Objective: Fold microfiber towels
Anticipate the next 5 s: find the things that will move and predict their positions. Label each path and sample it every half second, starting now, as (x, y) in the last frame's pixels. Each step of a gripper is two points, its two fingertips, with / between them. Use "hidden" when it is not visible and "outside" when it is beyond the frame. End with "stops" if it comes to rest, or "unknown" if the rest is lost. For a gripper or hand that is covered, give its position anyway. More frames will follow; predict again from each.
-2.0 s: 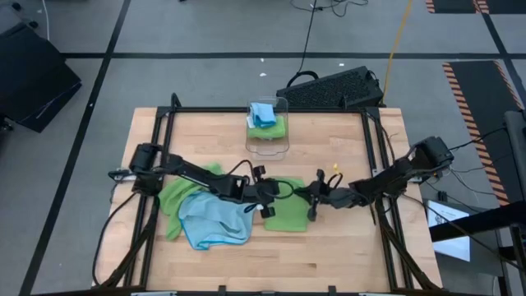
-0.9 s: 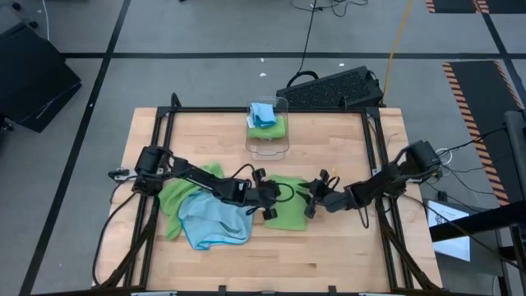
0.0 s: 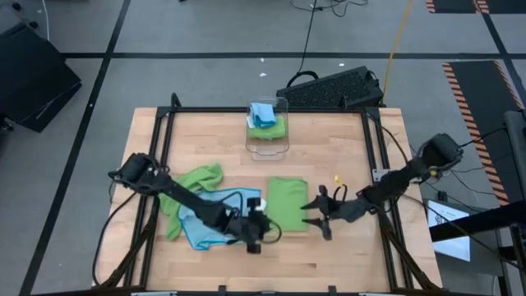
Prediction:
folded green towel: (287, 204) (287, 204) (286, 205) (286, 206) (285, 207) (283, 209) (283, 214) (284, 221) (285, 228) stops
robot's left gripper: (272, 221)/(272, 228) (272, 223)/(271, 237) (273, 218)/(272, 230) (270, 222)/(270, 229) (272, 224)/(272, 225) (272, 226)/(272, 227) (274, 226)/(274, 227) (274, 226)/(274, 227) (269, 245)/(269, 247) (269, 247)/(269, 249) (272, 226)/(272, 227)
robot's right gripper: (300, 219)/(300, 208) (302, 226)/(302, 215) (302, 226)/(302, 215) (301, 225)/(301, 214) (293, 236)/(293, 223) (290, 242)/(290, 228) (294, 237)/(295, 224) (296, 233)/(297, 228) (298, 252)/(298, 251) (299, 256)/(299, 256) (299, 238)/(299, 237)

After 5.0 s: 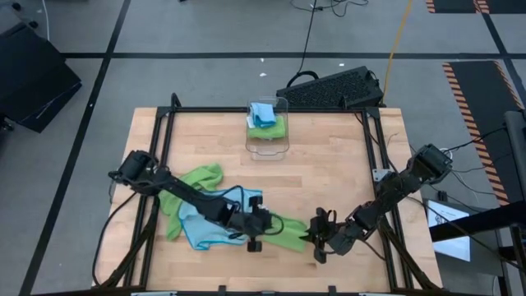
folded green towel: (283, 231) (284, 230) (283, 229) (283, 228) (283, 228) (283, 228) (282, 227) (281, 226) (280, 226) (281, 225) (281, 220)
robot's left gripper: (272, 226)/(272, 227) (270, 215)/(271, 222) (277, 209)/(278, 219) (277, 219)/(278, 222) (272, 214)/(272, 214) (275, 217)/(275, 219) (272, 230)/(272, 241) (281, 234)/(278, 247) (275, 222)/(272, 235) (273, 222)/(272, 228) (273, 218)/(273, 219)
robot's right gripper: (299, 238)/(299, 237) (298, 233)/(299, 229) (303, 227)/(306, 217) (287, 229)/(288, 223) (287, 223)/(288, 220) (286, 224)/(287, 220) (290, 228)/(291, 224) (283, 223)/(284, 219) (282, 222)/(283, 219) (282, 224)/(283, 220) (291, 222)/(292, 218)

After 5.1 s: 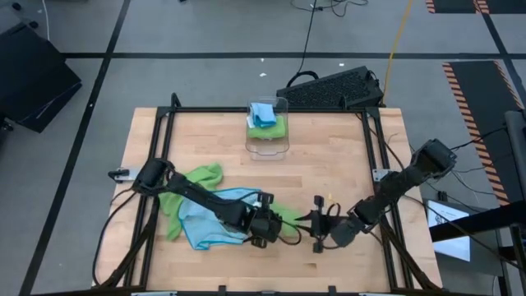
folded green towel: (280, 219) (279, 188) (274, 139) (271, 123) (271, 132) (270, 134) (270, 138) (270, 143) stops
robot's left gripper: (274, 215)/(274, 216) (272, 184)/(272, 185) (266, 124)/(266, 125) (265, 114)/(265, 115) (268, 122)/(268, 123) (264, 135)/(264, 137) (263, 139)/(264, 142) (265, 144)/(266, 154) (264, 138)/(267, 154) (270, 140)/(271, 146) (269, 148)/(270, 149)
robot's right gripper: (294, 225)/(294, 220) (296, 220)/(298, 208) (298, 216)/(299, 206) (300, 203)/(304, 194) (303, 197)/(307, 189) stops

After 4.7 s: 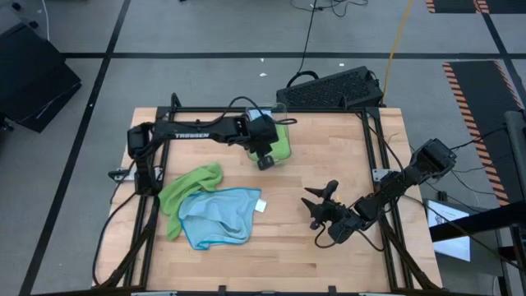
robot's left gripper: (270, 149)/(270, 150) (271, 145)/(271, 145) (272, 142)/(272, 142) (273, 152)/(274, 152) (275, 151)/(276, 152) (257, 133)/(257, 133) (233, 147)/(234, 147) (226, 154)/(226, 155) (225, 147)/(226, 147) stops
robot's right gripper: (301, 197)/(305, 188) (301, 197)/(304, 188) (299, 200)/(302, 191) (299, 200)/(302, 191) (299, 200)/(302, 191) (294, 190)/(297, 183) (273, 152)/(273, 152) (259, 148)/(259, 148) (260, 148)/(260, 148) (257, 160)/(257, 160) (258, 161)/(258, 161)

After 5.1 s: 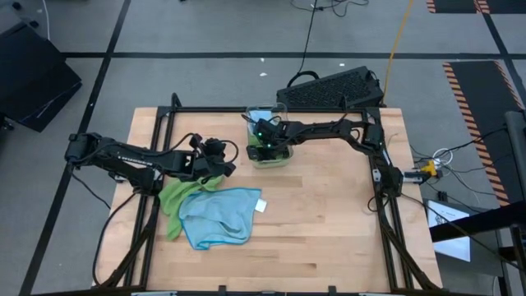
robot's right gripper: (258, 159)/(258, 159) (264, 150)/(264, 150) (267, 151)/(267, 151) (272, 151)/(272, 151) (279, 153)/(279, 153) (270, 147)/(270, 147) (278, 158)/(278, 158) (280, 162)/(280, 162) (278, 151)/(278, 151) (277, 147)/(277, 147) (278, 147)/(278, 147)

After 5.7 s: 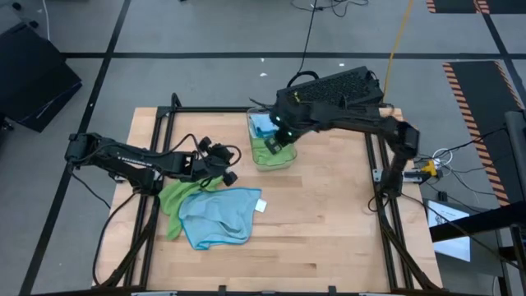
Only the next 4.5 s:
blue towel with white tag: (218, 217) (218, 217) (218, 217) (218, 217) (218, 218) (218, 218) (222, 221) (233, 225) (242, 228) (242, 228)
robot's left gripper: (233, 153)/(234, 154) (233, 189)/(234, 192) (215, 209)/(217, 223) (228, 210)/(229, 223) (239, 198)/(244, 211) (249, 202)/(254, 216) (256, 222)/(256, 223) (271, 230)/(271, 232) (276, 232)/(276, 234) (277, 236)/(277, 238)
robot's right gripper: (276, 141)/(276, 141) (285, 175)/(285, 175) (289, 202)/(289, 202) (300, 220)/(300, 220) (304, 226)/(304, 226) (302, 229)/(302, 229) (302, 227)/(302, 227) (289, 243)/(289, 238) (280, 243)/(280, 226) (277, 233)/(277, 223)

